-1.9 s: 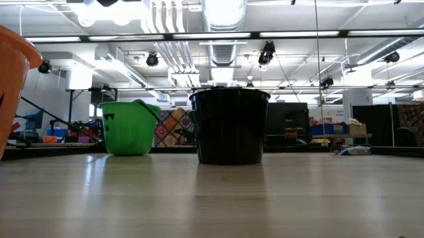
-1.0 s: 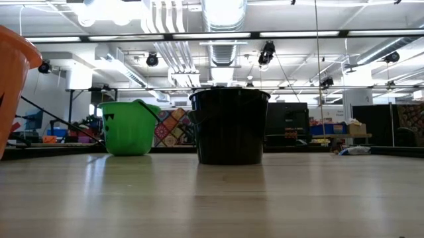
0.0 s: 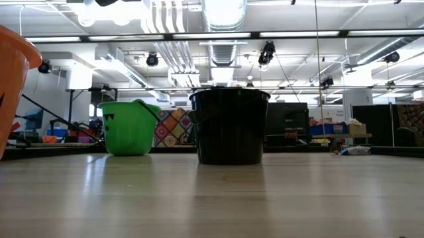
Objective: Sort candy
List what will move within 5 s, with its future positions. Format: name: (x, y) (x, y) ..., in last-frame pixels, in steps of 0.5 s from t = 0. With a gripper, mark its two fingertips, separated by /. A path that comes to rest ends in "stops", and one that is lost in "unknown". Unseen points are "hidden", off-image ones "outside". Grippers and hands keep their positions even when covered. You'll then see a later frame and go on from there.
brown wrapped candy bar: hidden (328, 4) hidden hidden hidden hidden hidden (170, 2) (188, 24) (205, 47) (223, 67)
robot's left gripper: outside outside outside outside outside outside outside outside (182, 13)/(182, 13) (204, 35)/(203, 34) (220, 37)/(218, 30)
robot's right gripper: outside outside outside outside outside outside outside outside outside/(240, 3) outside/(243, 5) outside/(260, 8)

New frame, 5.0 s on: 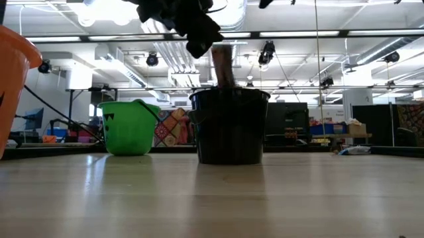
robot's left gripper: (220, 37)/(218, 30) (210, 42)/(206, 33) (194, 9)/outside (189, 4)/outside (189, 4)/outside (186, 4)/outside outside outside outside outside outside
robot's right gripper: outside/(260, 8) outside/(296, 11) (378, 22)/(385, 30) outside outside outside outside outside outside outside outside

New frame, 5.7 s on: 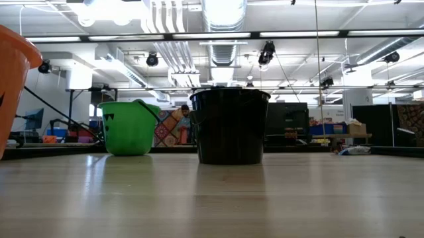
silver wrapped candy: hidden hidden (350, 2) hidden hidden hidden hidden hidden hidden hidden (157, 14)
robot's left gripper: outside outside outside outside outside outside outside outside outside outside (157, 4)/(157, 4)

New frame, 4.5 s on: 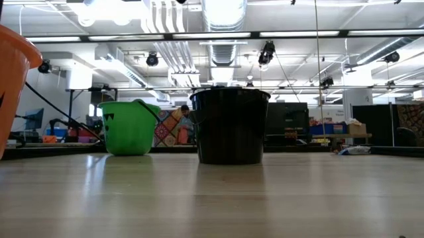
silver wrapped candy: hidden (157, 14) (151, 33) (146, 53) (142, 65) hidden hidden hidden hidden hidden hidden
robot's left gripper: outside (157, 4)/(157, 4) (160, 34)/(160, 34) (151, 55)/(151, 55) (141, 65)/(141, 64) (142, 65)/(143, 62) (156, 52)/(156, 46) stops
robot's right gripper: outside outside (218, 11)/(220, 13) (230, 29)/(237, 35) (246, 41)/(254, 47) (247, 45)/(255, 50) (273, 82)/(283, 80) (295, 103)/(309, 100) (309, 122)/(324, 120) (315, 137)/(330, 136) (332, 145)/(348, 143)

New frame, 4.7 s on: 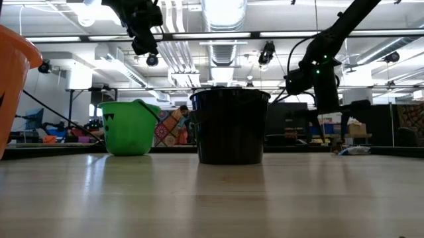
small brown wrapped candy: (337, 150) (337, 150) (337, 150) (337, 150) (335, 150) (333, 150) (331, 150) (324, 140) (314, 123) (305, 106) (288, 83)
blue and white wrapped candy: (354, 151) (354, 151) (354, 151) (354, 151) (350, 151) (346, 151) stops
robot's right gripper: (324, 142)/(340, 141) (330, 144)/(346, 143) (329, 144)/(344, 144) (329, 145)/(344, 145) (336, 152)/(351, 152) (327, 146)/(341, 146) (329, 153)/(338, 154) (327, 150)/(328, 151) (315, 126)/(315, 127) (305, 106)/(305, 106) (290, 90)/(291, 90)

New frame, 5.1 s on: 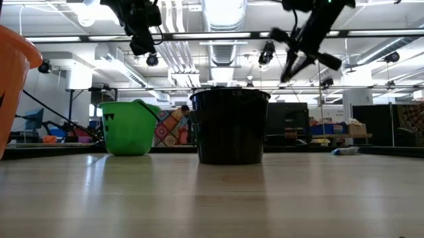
small brown wrapped candy: (284, 79) (264, 61) (244, 44) (224, 26) (221, 34) hidden hidden hidden hidden hidden hidden
robot's right gripper: (285, 82)/(285, 82) (258, 50)/(259, 51) (235, 32)/(236, 32) (227, 28)/(228, 28) (220, 42)/(222, 44) (215, 31)/(225, 40) (258, 66)/(270, 68) (278, 85)/(290, 85) (301, 108)/(312, 107) (318, 126)/(331, 125) (325, 133)/(338, 132)

